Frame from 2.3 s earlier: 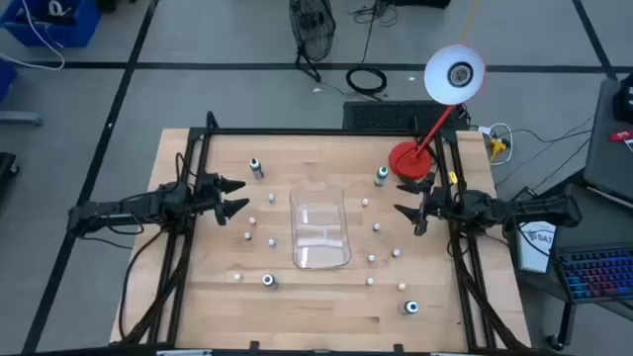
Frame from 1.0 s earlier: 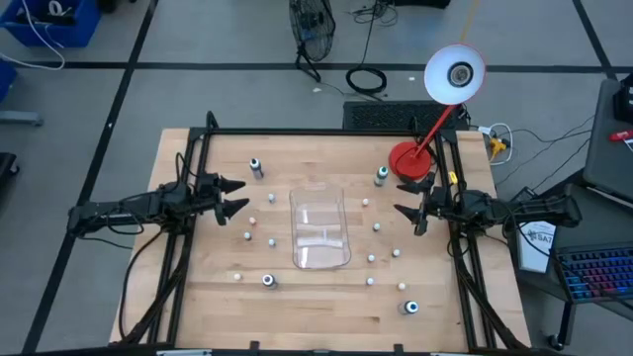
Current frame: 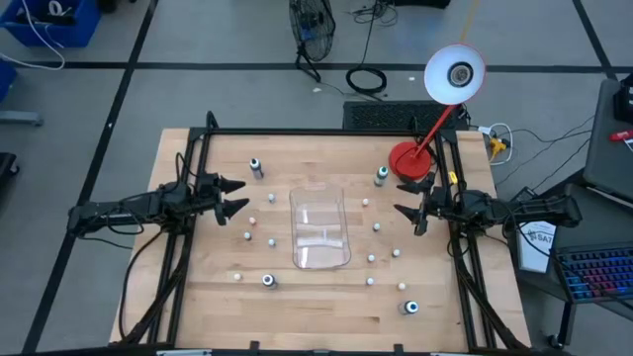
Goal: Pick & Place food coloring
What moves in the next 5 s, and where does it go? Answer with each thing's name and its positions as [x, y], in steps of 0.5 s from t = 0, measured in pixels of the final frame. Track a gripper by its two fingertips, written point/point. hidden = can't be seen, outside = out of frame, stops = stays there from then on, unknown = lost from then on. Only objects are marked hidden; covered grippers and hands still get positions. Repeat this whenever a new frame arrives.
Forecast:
robot's right gripper: [392, 205]/[396, 189] [392, 205]/[396, 189] [392, 205]/[396, 189] [392, 205]/[396, 189] [392, 205]/[396, 189] [392, 205]/[396, 189] [392, 205]/[396, 189] [399, 197]/[401, 182] [406, 192]/[405, 179] [406, 188]/[406, 175] [405, 171]/[411, 161]

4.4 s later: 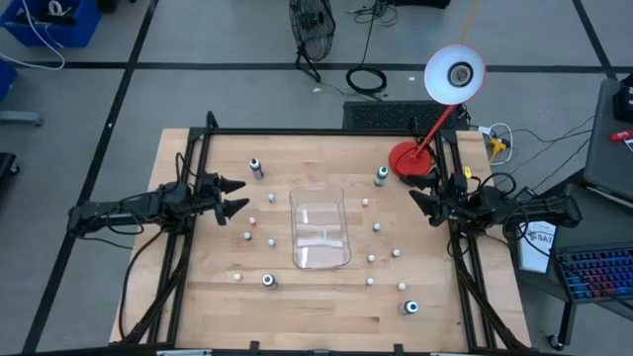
green-label food coloring bottle: [381, 177] [381, 177] [381, 177] [381, 177] [381, 177] [381, 177] [374, 176] [363, 173] [352, 171] hidden hidden
robot's right gripper: [406, 191]/[405, 178] [409, 178]/[411, 167] [388, 159]/[403, 151] [377, 164]/[391, 156] [375, 172]/[389, 164] [379, 178]/[392, 169] [376, 176]/[388, 168] [378, 175]/[384, 170] [353, 171]/[358, 165] [329, 196]/[333, 189] [330, 203]/[333, 195]

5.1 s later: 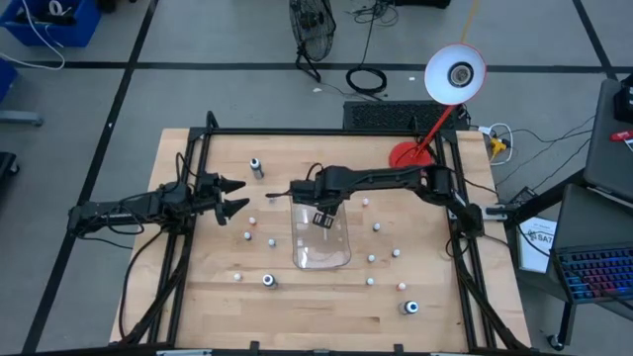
robot's right gripper: [330, 202]/[333, 194] [329, 196]/[333, 186] [326, 196]/[331, 184] [354, 190]/[363, 180] [368, 200]/[376, 191] [360, 201]/[368, 194] [360, 200]/[367, 194] [361, 200]/[367, 194] [365, 198]/[366, 197] [365, 193]/[366, 192] [328, 182]/[329, 181]

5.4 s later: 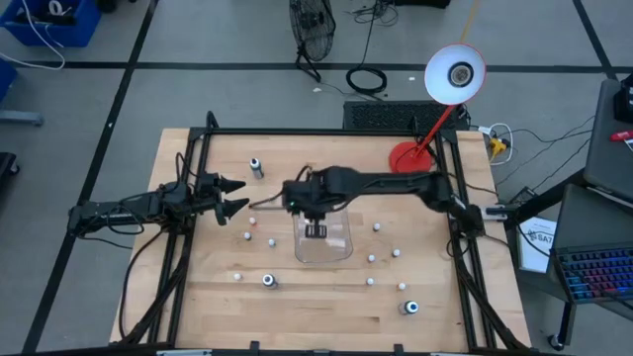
robot's right gripper: [309, 211]/[309, 209] [308, 233]/[308, 231] [313, 238]/[313, 237] [310, 233]/[310, 231] [310, 229]/[310, 227] [308, 233]/[308, 227] [317, 227]/[318, 220] [368, 221]/[373, 214] [373, 227]/[381, 218] stops

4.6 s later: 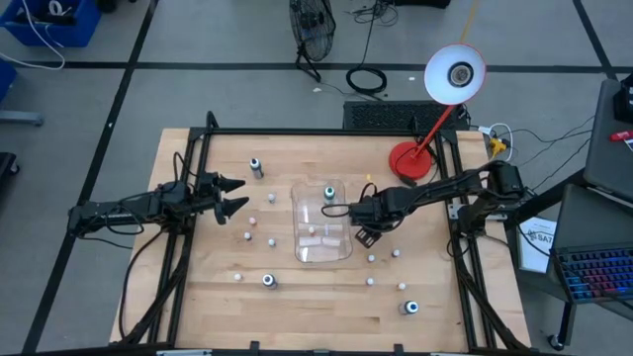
robot's right gripper: [372, 230]/[379, 222] [372, 228]/[379, 221] [371, 225]/[372, 223] [364, 210]/[365, 208] [329, 192]/[330, 190] [310, 200]/[311, 198] [313, 211]/[314, 209] [321, 218]/[322, 216] [319, 221]/[322, 213] [326, 219]/[330, 213] [356, 246]/[359, 239]

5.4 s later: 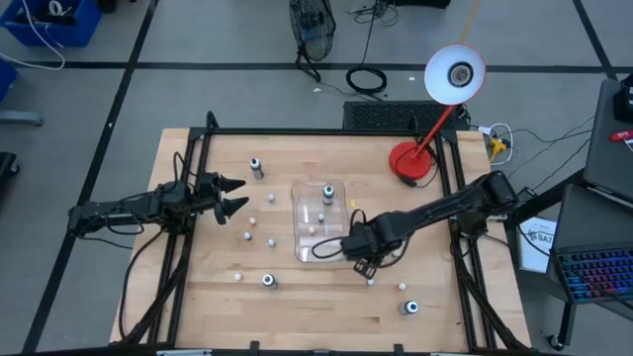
robot's right gripper: [372, 254]/[375, 247] [371, 255]/[375, 249] [370, 259]/[374, 250] [366, 260]/[371, 252] [366, 261]/[371, 253] [368, 260]/[372, 253] [367, 253]/[368, 251] [362, 224]/[363, 222] [325, 217]/[326, 214] [326, 229]/[326, 227] [324, 230]/[325, 227]

